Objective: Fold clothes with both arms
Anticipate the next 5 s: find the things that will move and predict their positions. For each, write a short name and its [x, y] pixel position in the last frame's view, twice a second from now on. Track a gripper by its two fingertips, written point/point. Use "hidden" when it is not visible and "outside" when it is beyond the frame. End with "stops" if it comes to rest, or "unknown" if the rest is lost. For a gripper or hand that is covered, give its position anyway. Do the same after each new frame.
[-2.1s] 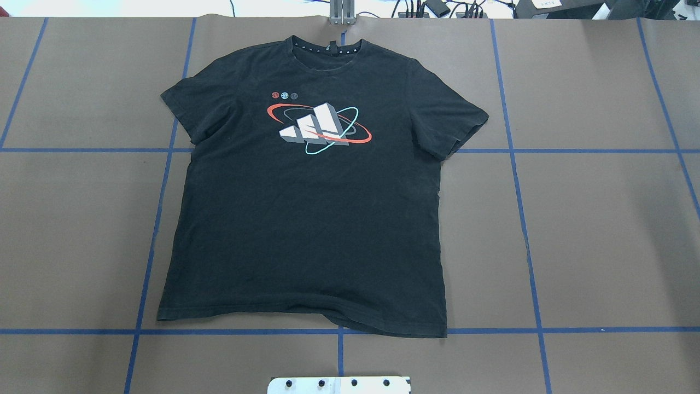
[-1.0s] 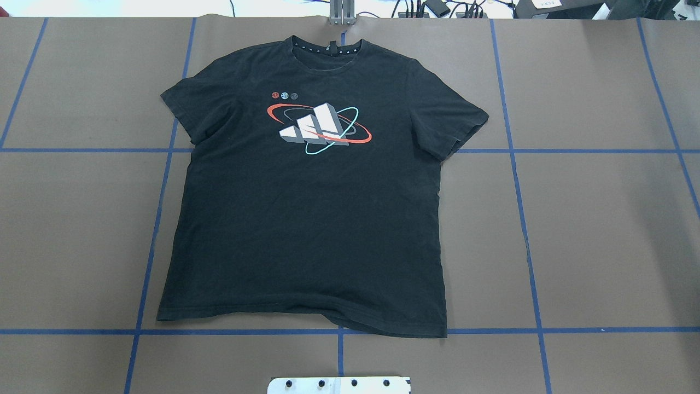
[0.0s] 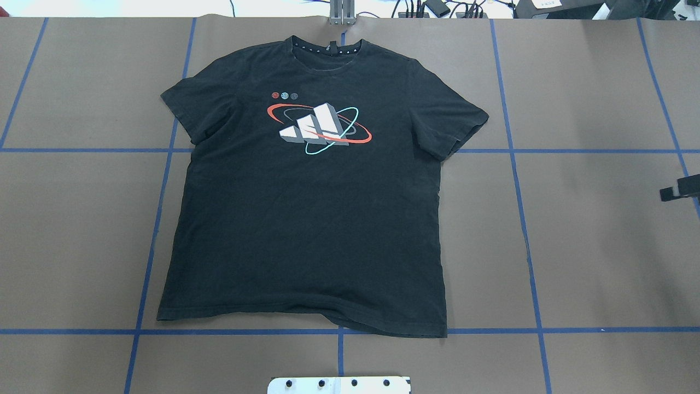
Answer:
robot's left gripper: outside outside/[29, 167] [40, 189]/[71, 197] [49, 192]/[81, 200] stops
robot's right gripper: [661, 196]/[696, 200] [603, 216]/[641, 224] [554, 238]/[595, 247] [526, 217]/[564, 226] [505, 164]/[542, 167] [480, 123]/[515, 125] [469, 107]/[496, 110] [474, 112]/[497, 113] [473, 114]/[490, 115] [479, 114]/[480, 114] [459, 96]/[460, 96]

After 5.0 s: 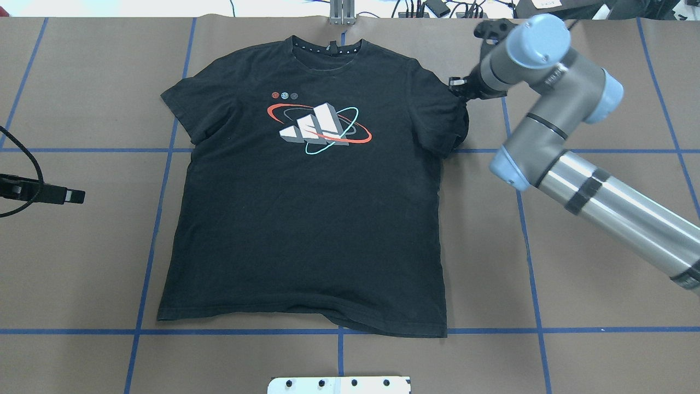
robot's left gripper: [52, 190]/[83, 197] [52, 190]/[83, 197] [52, 189]/[84, 197] [59, 185]/[90, 193] [95, 151]/[127, 156] [119, 101]/[153, 104] [134, 61]/[168, 63] [144, 67]/[176, 70] [154, 80]/[178, 83] [156, 84]/[173, 86] [155, 87]/[170, 89]
robot's right gripper: [460, 97]/[461, 97] [411, 77]/[412, 77] [374, 86]/[375, 86] [356, 93]/[370, 95] [342, 90]/[382, 98] [406, 120]/[448, 124] [467, 153]/[511, 152] [479, 160]/[523, 158] stops

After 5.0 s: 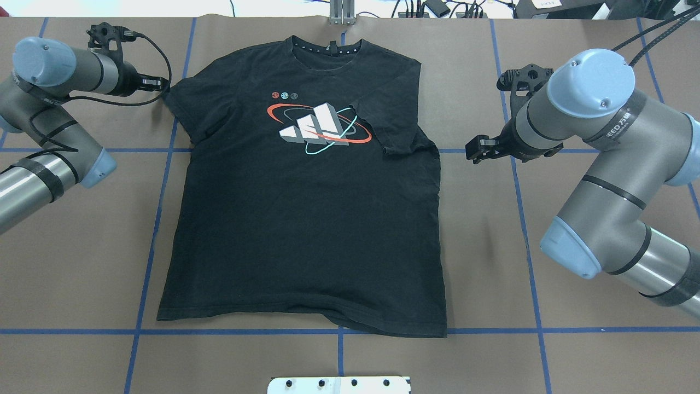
robot's left gripper: [155, 87]/[170, 89] [160, 91]/[174, 92] [162, 91]/[174, 93] [159, 94]/[170, 96] [165, 97]/[172, 98] [174, 99]/[174, 99] [177, 91]/[177, 91] [205, 78]/[205, 77] [270, 100]/[270, 100] [288, 104]/[289, 104] [272, 111]/[302, 104]

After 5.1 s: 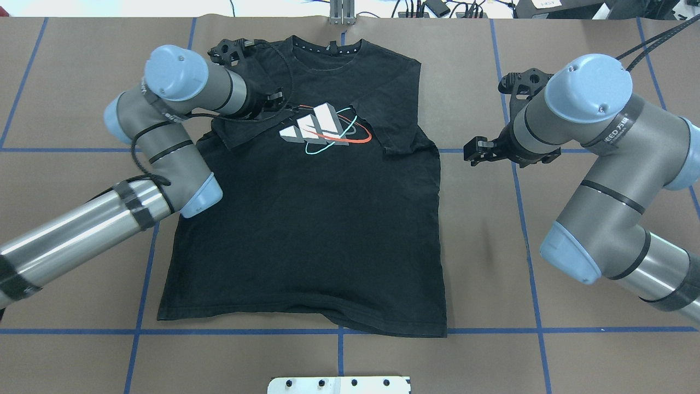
robot's left gripper: [263, 117]/[296, 109] [211, 165]/[247, 161] [176, 236]/[212, 237] [158, 290]/[192, 291] [158, 316]/[191, 317] [163, 318]/[186, 318] [157, 321]/[174, 321] [157, 322]/[168, 323] [157, 323]/[171, 323] [161, 323]/[172, 324] [167, 322]/[167, 322]
robot's right gripper: [473, 163]/[518, 164] [466, 199]/[511, 204] [450, 258]/[497, 265] [443, 305]/[491, 312] [442, 309]/[490, 317] stops

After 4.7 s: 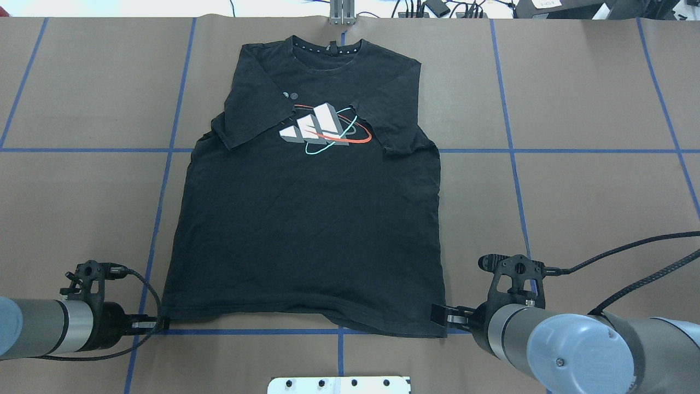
robot's right gripper: [442, 311]/[490, 318] [443, 313]/[490, 320] [436, 323]/[482, 331] [430, 332]/[472, 338] [437, 334]/[459, 337] [439, 333]/[458, 335] [439, 333]/[457, 335] [440, 333]/[456, 335] [437, 334]/[449, 335] [435, 330]/[445, 332] [439, 329]/[443, 330]

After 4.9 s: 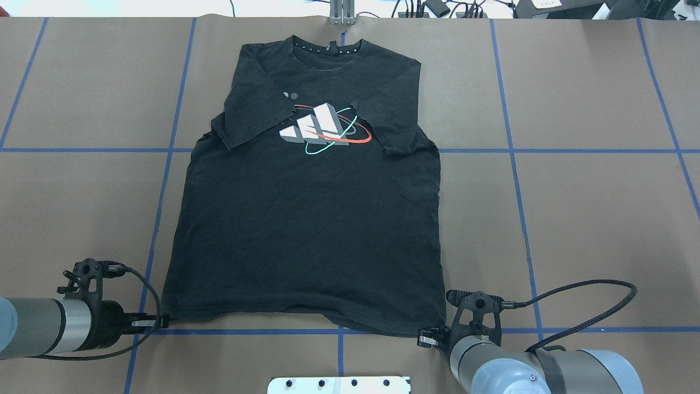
black printed T-shirt: [314, 195] [315, 195] [320, 221] [322, 247] [323, 263] [325, 225] [324, 217] [324, 204] [324, 192] [323, 187] [323, 183]
robot's left gripper: [168, 322]/[168, 322] [172, 323]/[172, 323] [169, 350]/[169, 350] outside outside [141, 305]/[141, 305] [158, 223]/[158, 223] [179, 159]/[179, 159] [195, 124]/[195, 124] [205, 106]/[205, 106] [213, 103]/[213, 103]
robot's right gripper: [437, 329]/[445, 330] [440, 329]/[441, 329] [456, 357]/[457, 357] outside [487, 377]/[488, 377] [495, 306]/[496, 306] [481, 253]/[482, 253] [473, 202]/[474, 202] [458, 156]/[459, 157] [450, 131]/[451, 132] [442, 127]/[443, 127]

